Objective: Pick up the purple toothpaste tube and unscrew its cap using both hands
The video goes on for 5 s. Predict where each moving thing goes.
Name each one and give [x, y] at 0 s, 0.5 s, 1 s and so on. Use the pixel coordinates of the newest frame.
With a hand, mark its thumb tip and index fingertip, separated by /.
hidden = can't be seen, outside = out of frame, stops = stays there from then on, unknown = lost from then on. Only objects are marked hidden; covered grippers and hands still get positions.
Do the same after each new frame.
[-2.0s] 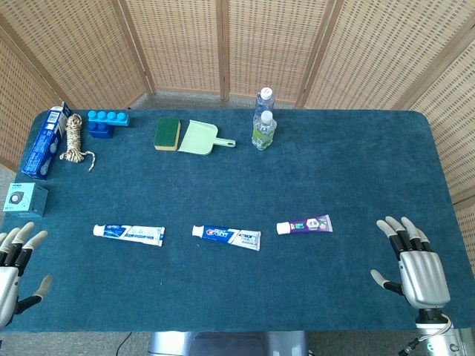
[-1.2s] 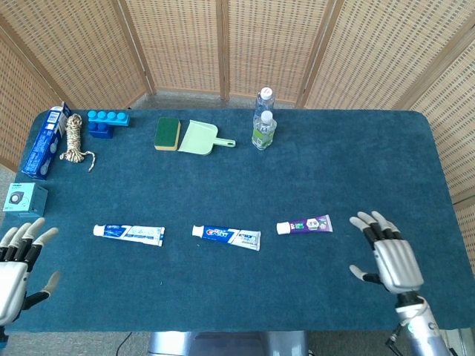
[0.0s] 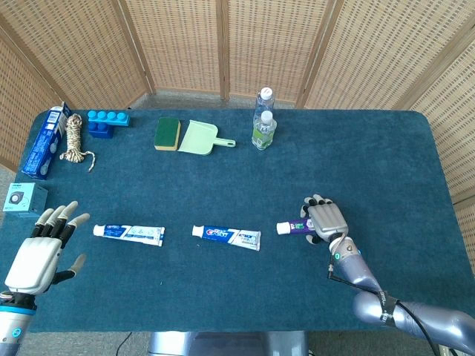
purple toothpaste tube: [305, 225] [305, 228] [300, 227] [301, 230] [297, 235] [298, 238] [300, 242] [296, 250] [287, 256] [279, 260] [272, 258]
left robot hand: [84, 256]/[88, 216] [79, 257]/[82, 216] [70, 261]/[73, 219] [69, 263]/[71, 220] [78, 259]/[82, 217] [107, 252]/[119, 214] [147, 245]/[165, 212] [191, 246]/[211, 219] [218, 252]/[239, 227] [228, 254]/[248, 231] [227, 254]/[246, 232]
right robot hand: [307, 237]/[302, 215] [309, 236]/[305, 219] [302, 234]/[301, 218] [300, 234]/[301, 221] [294, 239]/[297, 225] [296, 241]/[299, 227] [299, 245]/[301, 232] [297, 253]/[297, 239] [288, 259]/[288, 243] [281, 263]/[280, 247] [274, 261]/[273, 246]

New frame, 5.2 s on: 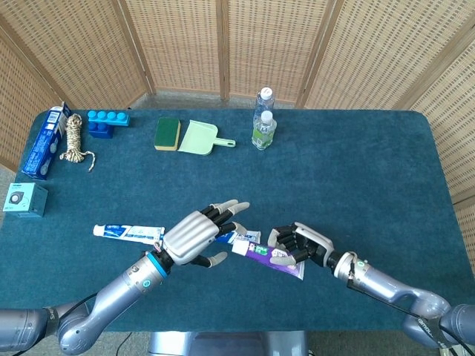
purple toothpaste tube: [269, 257] [266, 260] [263, 260] [263, 260] [264, 259] [266, 257] [266, 253] [270, 247] [276, 233] [280, 228] [273, 238]
left robot hand: [226, 254]/[245, 233] [226, 254]/[246, 233] [229, 257]/[249, 237] [229, 257]/[245, 240] [229, 256]/[243, 240] [229, 254]/[243, 239] [229, 255]/[242, 240] [226, 256]/[238, 243] [221, 258]/[224, 253] [211, 257]/[215, 252] [215, 248]/[232, 226]
right robot hand: [271, 260]/[271, 245] [267, 263]/[267, 247] [266, 263]/[265, 248] [266, 263]/[265, 248] [267, 262]/[266, 247] [268, 259]/[268, 245] [269, 254]/[269, 242] [272, 246]/[273, 236] [279, 230]/[282, 224] [284, 225]/[286, 220] [277, 236]/[279, 228]

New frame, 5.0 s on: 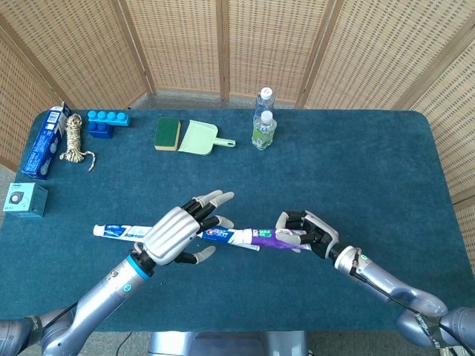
purple toothpaste tube: [273, 238] [272, 238] [275, 233] [276, 230] [277, 230] [284, 224] [292, 217] [285, 214] [278, 214] stops
left robot hand: [215, 248]/[232, 226] [220, 253]/[239, 231] [220, 257]/[239, 236] [218, 257]/[237, 236] [206, 252]/[224, 230] [150, 241]/[164, 212] [101, 240]/[109, 209] [78, 242]/[83, 209] [62, 249]/[64, 215] [53, 263]/[54, 228] [52, 272]/[52, 237]
right robot hand: [277, 236]/[279, 228] [274, 235]/[277, 227] [277, 230]/[280, 223] [279, 227]/[282, 220] [279, 227]/[282, 220] [284, 221]/[288, 215] [290, 215]/[293, 204] [300, 212]/[305, 184] [317, 220]/[324, 181] [345, 239]/[349, 201] [364, 255]/[367, 219]

